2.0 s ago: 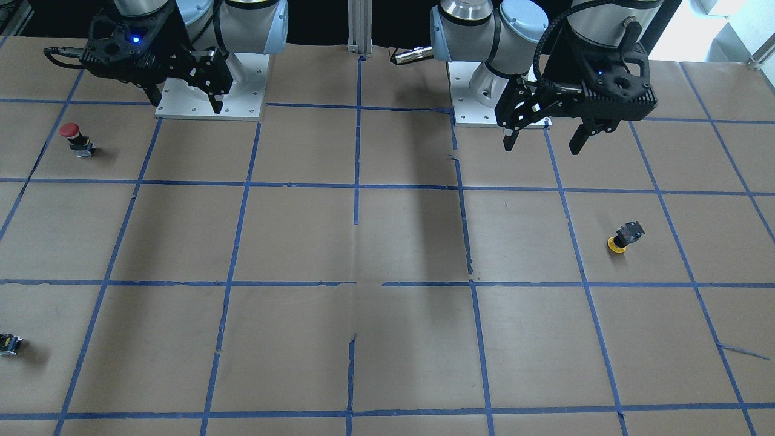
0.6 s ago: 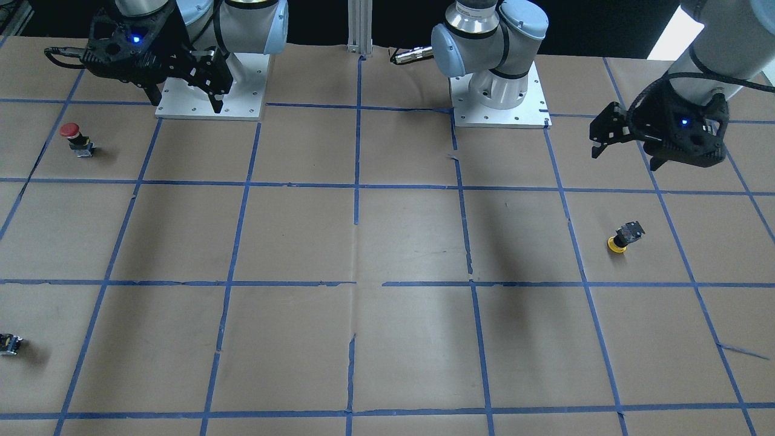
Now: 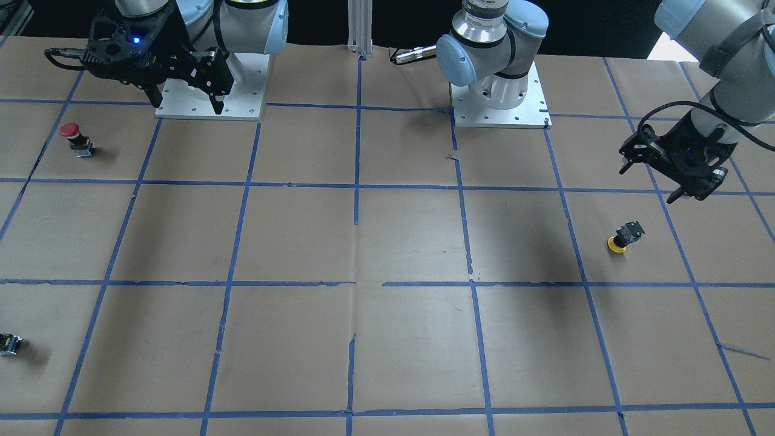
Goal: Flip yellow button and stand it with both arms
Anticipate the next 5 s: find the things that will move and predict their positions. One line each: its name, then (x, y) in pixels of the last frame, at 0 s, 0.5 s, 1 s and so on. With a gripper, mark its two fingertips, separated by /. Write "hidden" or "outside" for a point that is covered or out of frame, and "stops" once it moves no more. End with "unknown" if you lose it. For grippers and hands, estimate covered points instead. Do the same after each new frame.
yellow button: (625, 237) (625, 237) (625, 237) (625, 237) (625, 237) (625, 237) (625, 237) (625, 237) (615, 234) (599, 230) (562, 211)
robot's left gripper: (668, 197)/(623, 171) (666, 218)/(633, 185) (660, 234)/(634, 199) (661, 242)/(636, 207) (652, 243)/(629, 207) (649, 244)/(625, 210) (642, 247)/(620, 214) (637, 248)/(618, 218) (636, 244)/(626, 229) (627, 242)/(617, 226) (565, 216)/(554, 199)
robot's right gripper: (219, 111)/(164, 105) (219, 113)/(163, 107) (222, 115)/(167, 109) (223, 115)/(169, 109) (223, 102)/(168, 97) (231, 101)/(177, 96) (233, 112)/(181, 107) (243, 121)/(193, 115) (257, 125)/(209, 122) (265, 130)/(218, 129) (264, 132)/(218, 131)

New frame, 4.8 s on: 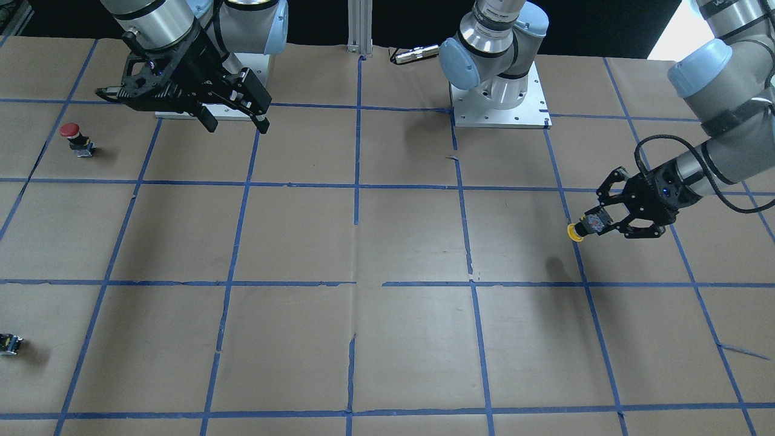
yellow button: (589, 226) (511, 182) (433, 137) (367, 99) (362, 94) (357, 89) (357, 91) (357, 93) (358, 94) (359, 95) (333, 112)
robot's left gripper: (593, 228)/(582, 212) (513, 186)/(505, 168) (436, 143)/(429, 123) (376, 105)/(372, 81) (367, 99)/(365, 73) (367, 99)/(366, 72) (368, 102)/(366, 76) (368, 103)/(366, 77) (368, 103)/(366, 77) (367, 102)/(366, 76) (374, 114)/(371, 62)
robot's right gripper: (265, 130)/(218, 129) (275, 134)/(236, 131) (289, 134)/(269, 121) (301, 132)/(295, 107) (308, 129)/(307, 98) (317, 119)/(317, 91) (323, 117)/(324, 87) (327, 113)/(328, 83) (333, 110)/(333, 88) stops

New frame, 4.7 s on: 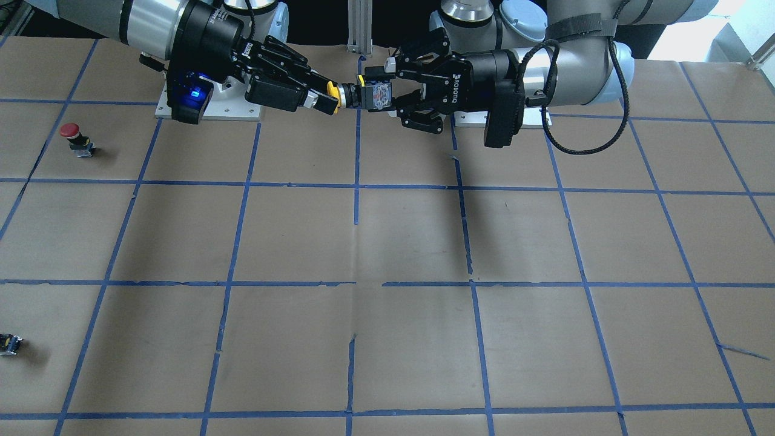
yellow button: (360, 96) (317, 121) (274, 146) (225, 168) (143, 172) (107, 185) (72, 198) (36, 211) (33, 216) (39, 217) (47, 217)
robot's left gripper: (367, 102)/(366, 76) (377, 117)/(374, 59) (381, 121)/(373, 66) (401, 139)/(382, 94) (443, 170)/(410, 138) (494, 193)/(448, 172) (508, 192)/(458, 175) stops
robot's right gripper: (336, 106)/(336, 92) (331, 108)/(332, 94) (271, 145)/(273, 133) (206, 174)/(202, 164) (133, 179)/(125, 168) (99, 182)/(86, 173) (62, 184)/(42, 184) (42, 204)/(20, 210) (38, 210)/(17, 221) (46, 201)/(28, 215) (53, 204)/(37, 218)

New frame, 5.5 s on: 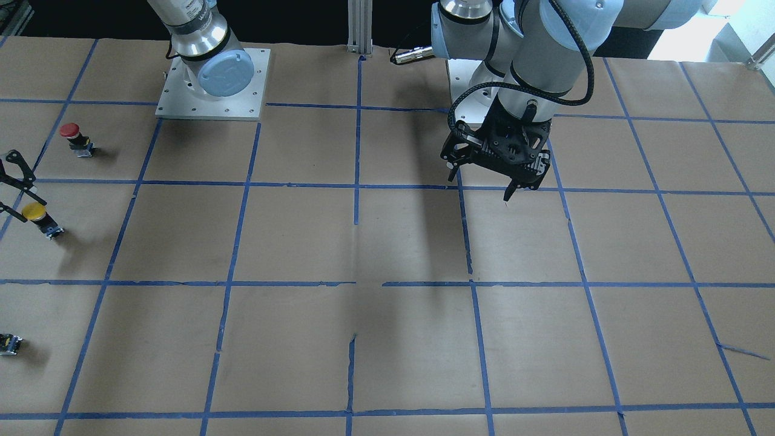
robot's right gripper: (47, 205)/(30, 220) (51, 205)/(31, 222) (35, 186)/outside (7, 167)/outside (37, 158)/outside (75, 147)/(27, 134) (146, 125)/(99, 107) (209, 136)/(158, 119) (220, 144)/(169, 128) (213, 133)/(159, 120) (216, 129)/(161, 117)

